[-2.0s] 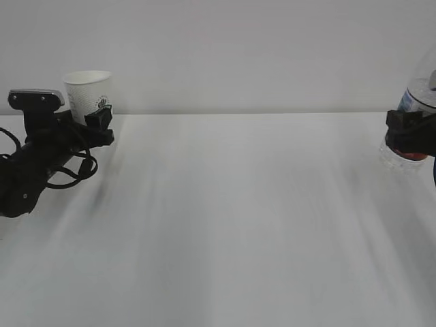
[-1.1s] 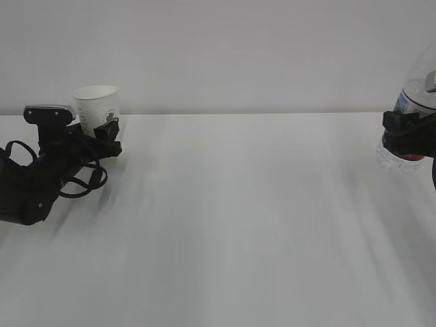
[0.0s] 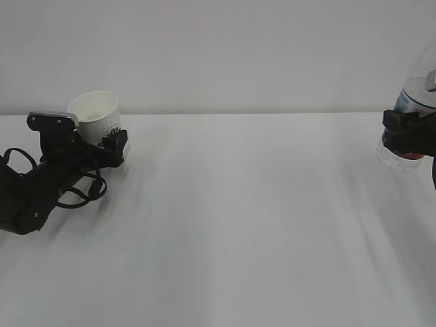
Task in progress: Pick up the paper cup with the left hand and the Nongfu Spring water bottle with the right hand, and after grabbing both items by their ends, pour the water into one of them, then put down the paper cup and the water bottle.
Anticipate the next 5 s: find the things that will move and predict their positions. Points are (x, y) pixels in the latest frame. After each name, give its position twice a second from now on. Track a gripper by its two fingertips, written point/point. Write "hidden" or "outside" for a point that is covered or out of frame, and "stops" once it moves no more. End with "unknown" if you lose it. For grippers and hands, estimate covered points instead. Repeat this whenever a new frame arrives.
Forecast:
clear water bottle with red label: (417, 112) (417, 109) (418, 107) (418, 106) (418, 106) (417, 106) (413, 103) (407, 105) (397, 110) (389, 107) (384, 117)
robot's left gripper: (97, 133)/(127, 136) (91, 138)/(122, 140) (83, 146)/(115, 148) (67, 136)/(101, 140) (37, 124)/(76, 129) outside/(31, 99) outside outside outside stops
robot's right gripper: (388, 119)/(421, 114) (388, 115)/(422, 110) (388, 114)/(422, 109) (388, 113)/(422, 108) (388, 113)/(422, 108) (386, 113)/(420, 108) (384, 109)/(417, 103) (377, 115)/(410, 109) (365, 128)/(394, 122) (359, 123)/(387, 118) (356, 134)/(384, 130)

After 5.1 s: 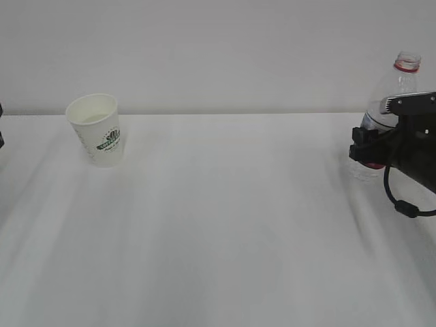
robot's right gripper: (356, 136)/(384, 133) (356, 137)/(385, 133) (353, 138)/(389, 134) (357, 120)/(394, 115) (366, 94)/(406, 89) (378, 72)/(419, 67) (394, 50)/outside (413, 47)/outside outside outside outside

